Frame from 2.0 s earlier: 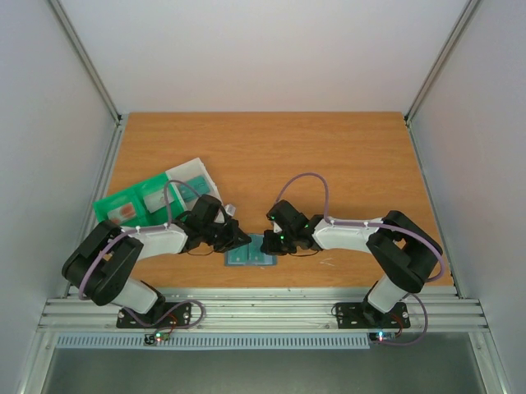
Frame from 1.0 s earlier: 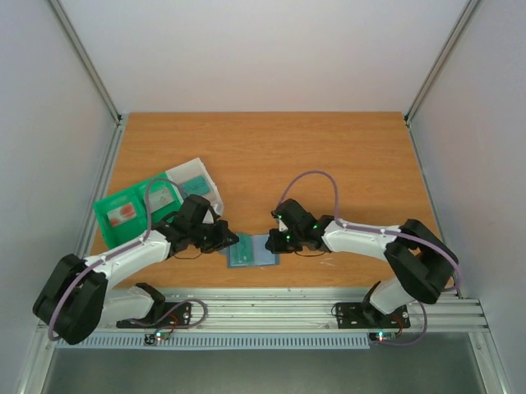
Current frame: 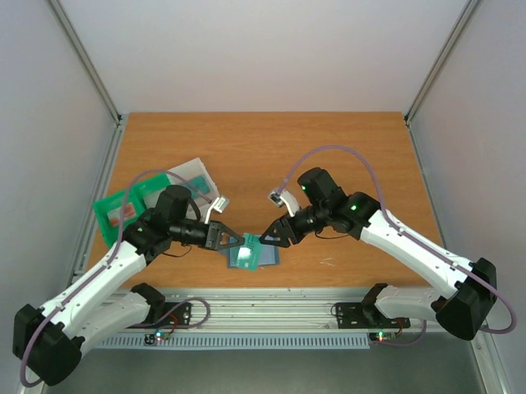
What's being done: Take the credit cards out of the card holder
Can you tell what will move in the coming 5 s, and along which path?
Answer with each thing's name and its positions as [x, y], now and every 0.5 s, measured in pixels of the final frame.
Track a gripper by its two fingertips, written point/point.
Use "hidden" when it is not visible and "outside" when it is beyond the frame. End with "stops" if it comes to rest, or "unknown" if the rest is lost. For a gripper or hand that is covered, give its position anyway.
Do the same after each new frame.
teal credit card: [248, 252] [250, 253] [247, 253] [241, 226] [234, 199] [230, 193] [229, 196] [225, 199] [207, 195] [198, 191] [194, 188]
robot's left gripper: [245, 242]/[245, 242] [245, 243]/[245, 243] [239, 238]/[244, 239] [222, 220]/[236, 222] [216, 217]/[225, 213] [230, 207]/[231, 206] [229, 209]/[229, 209] [226, 211]/[226, 211] [213, 205]/[213, 205] [197, 193]/[197, 193] [197, 190]/[197, 190]
robot's right gripper: [263, 245]/[267, 233] [259, 247]/[260, 244] [257, 245]/[257, 245] [250, 223]/[250, 223] [245, 199]/[245, 199] [242, 196]/[242, 196] [240, 201]/[246, 200] [245, 212]/[259, 205] [249, 222]/[265, 213] [251, 224]/[268, 214] [252, 223]/[270, 214]

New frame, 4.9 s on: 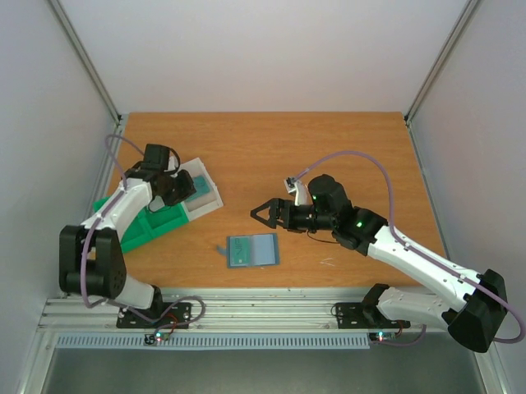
robot's left gripper: [197, 190]/[197, 190] [198, 188]/[198, 188] [199, 183]/[199, 183] [197, 182]/[200, 180] [188, 182]/[200, 174] [185, 181]/[200, 171] [201, 206]/[214, 199] [218, 235]/[224, 231] [231, 244]/[231, 244] [235, 249]/[235, 249] [235, 249]/[235, 249]
robot's right gripper: [252, 223]/[270, 214] [253, 223]/[271, 214] [252, 221]/[272, 213] [252, 221]/[272, 211] [255, 223]/[275, 213] [260, 220]/[282, 210] [262, 229]/[274, 225] [257, 236]/[263, 234] [251, 246]/[255, 244] [249, 250]/[252, 249] [250, 250]/[250, 250]

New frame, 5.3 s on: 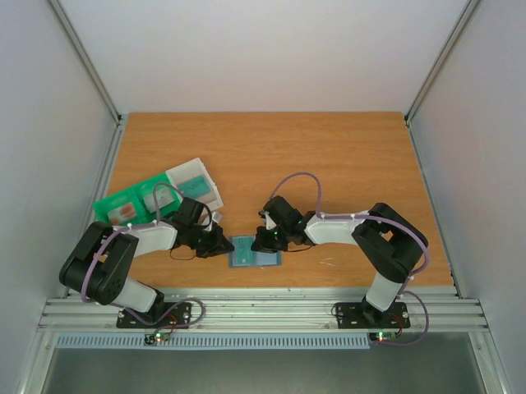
teal credit card: [244, 250] [245, 250] [246, 250] [247, 247] [247, 239] [248, 232] [245, 223] [244, 221] [243, 225] [242, 234] [239, 246]
robot's left gripper: [234, 249]/[235, 248] [234, 249]/[235, 249] [234, 249]/[235, 249] [234, 249]/[235, 249] [232, 247]/[234, 246] [231, 231]/[240, 224] [237, 219]/[242, 211] [239, 212]/[239, 212] [242, 215]/[242, 215] [240, 222]/[240, 222] [237, 235]/[237, 235]
robot's right gripper: [252, 249]/[252, 249] [250, 248]/[253, 247] [251, 248]/[251, 248] [256, 245]/[256, 245] [264, 239]/[264, 239] [260, 233]/[260, 233] [251, 219]/[251, 219] [252, 220]/[252, 220] [252, 225]/[257, 223] [254, 231]/[260, 221] [250, 235]/[252, 230]

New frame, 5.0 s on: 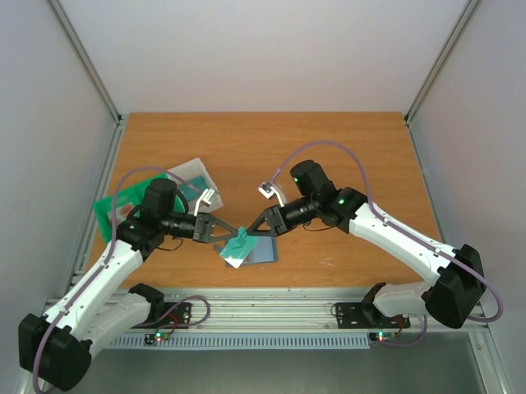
teal credit card: [239, 247] [239, 247] [237, 244] [232, 228] [231, 211] [235, 208] [234, 207] [224, 202] [210, 194] [199, 189] [189, 184]
robot's left gripper: [237, 235]/[237, 235] [238, 236]/[238, 236] [235, 229]/[238, 228] [222, 215]/[229, 211] [223, 215]/[227, 210] [225, 211]/[225, 211] [224, 213]/[224, 213] [222, 204]/[222, 204] [204, 195]/[204, 195] [190, 180]/[190, 180] [184, 176]/[184, 176]
robot's right gripper: [250, 236]/[252, 230] [248, 238]/[249, 233] [245, 235]/[245, 235] [242, 219]/[242, 219] [245, 203]/[245, 203] [248, 201]/[248, 201] [249, 205]/[254, 202] [253, 215]/[265, 207] [258, 220]/[272, 210] stops

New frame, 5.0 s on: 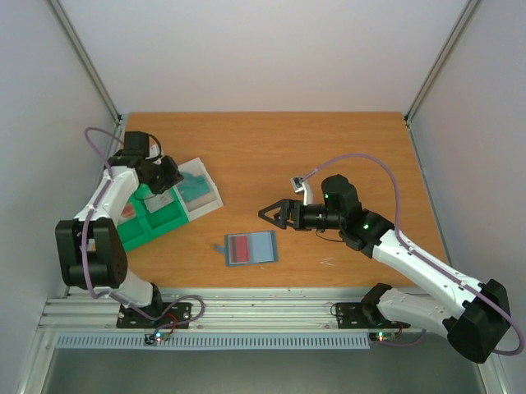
robot's left gripper: [184, 176]/[184, 176] [188, 173]/[188, 173] [190, 176]/[190, 176] [190, 179]/[192, 177] [187, 180]/[192, 176] [183, 180]/[193, 172] [178, 174]/[190, 165] [194, 205]/[206, 199] [209, 226]/[219, 221] [212, 234]/[221, 229] [214, 236]/[223, 230]
robot's right gripper: [260, 222]/[274, 211] [261, 220]/[275, 209] [261, 219]/[275, 208] [262, 220]/[276, 208] [262, 220]/[276, 209] [265, 222]/[281, 212] [264, 227]/[279, 220] [253, 240]/[264, 236] [247, 245]/[255, 242] [245, 243]/[249, 241] [244, 246]/[247, 245]

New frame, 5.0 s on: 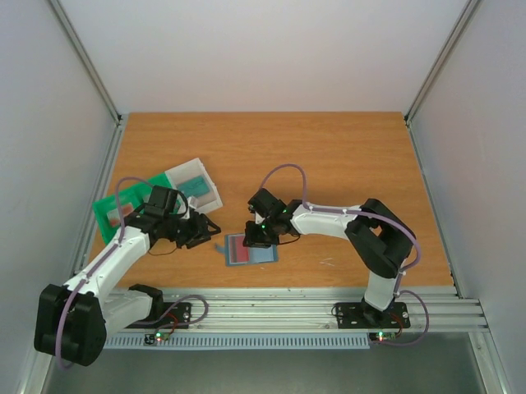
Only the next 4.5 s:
robot's left gripper: [214, 236]/[223, 230] [218, 235]/[226, 229] [221, 234]/[229, 227] [222, 237]/[229, 230] [228, 241]/[235, 234] [229, 241]/[235, 236] [230, 241]/[235, 236] [232, 238]/[235, 236] [236, 240]/[240, 237] [238, 239]/[238, 239]

